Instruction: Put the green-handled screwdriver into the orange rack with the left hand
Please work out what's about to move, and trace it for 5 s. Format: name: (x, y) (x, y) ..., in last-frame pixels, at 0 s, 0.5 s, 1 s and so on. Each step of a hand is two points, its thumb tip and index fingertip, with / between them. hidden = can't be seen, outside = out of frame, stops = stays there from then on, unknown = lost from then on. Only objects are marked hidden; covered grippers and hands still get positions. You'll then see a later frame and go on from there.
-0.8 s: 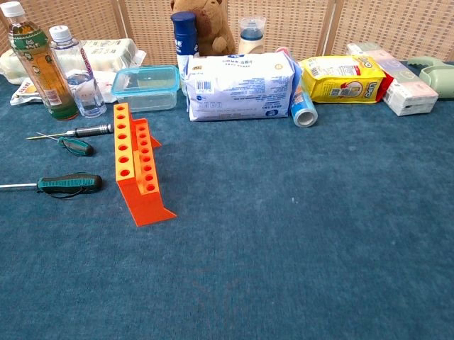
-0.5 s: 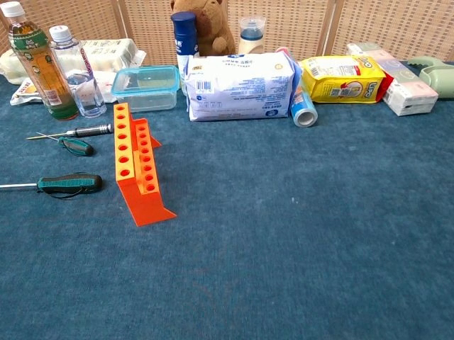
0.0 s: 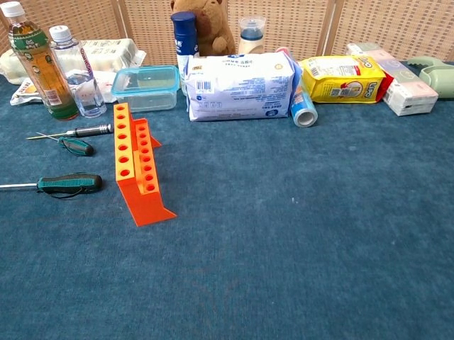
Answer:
large green-and-black screwdriver: (55, 184) (55, 184) (55, 184) (55, 184) (51, 185) (44, 183) (17, 157) hidden (16, 57) (24, 75) (39, 84)
left robot hand: outside (0, 174)/(14, 132) (52, 198)/(80, 156) (71, 198)/(96, 166) (67, 196)/(89, 172) (59, 190)/(78, 172) (20, 155)/(44, 133) outside outside outside outside

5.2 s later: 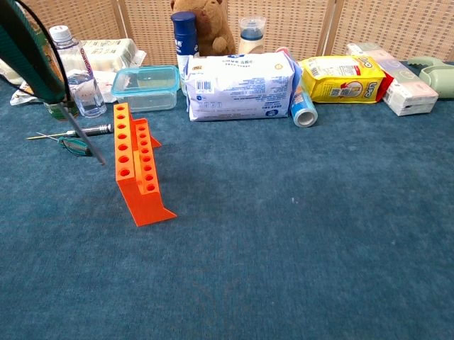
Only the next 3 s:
large green-and-black screwdriver: (45, 81) (60, 80) (65, 83) (68, 88) (76, 102) (93, 125) (98, 133)
left robot hand: outside (16, 57)/(49, 8) (26, 63)/(56, 17) (33, 71)/(64, 28) (44, 84)/(73, 44) (64, 108)/(89, 72) (73, 118)/(95, 85)

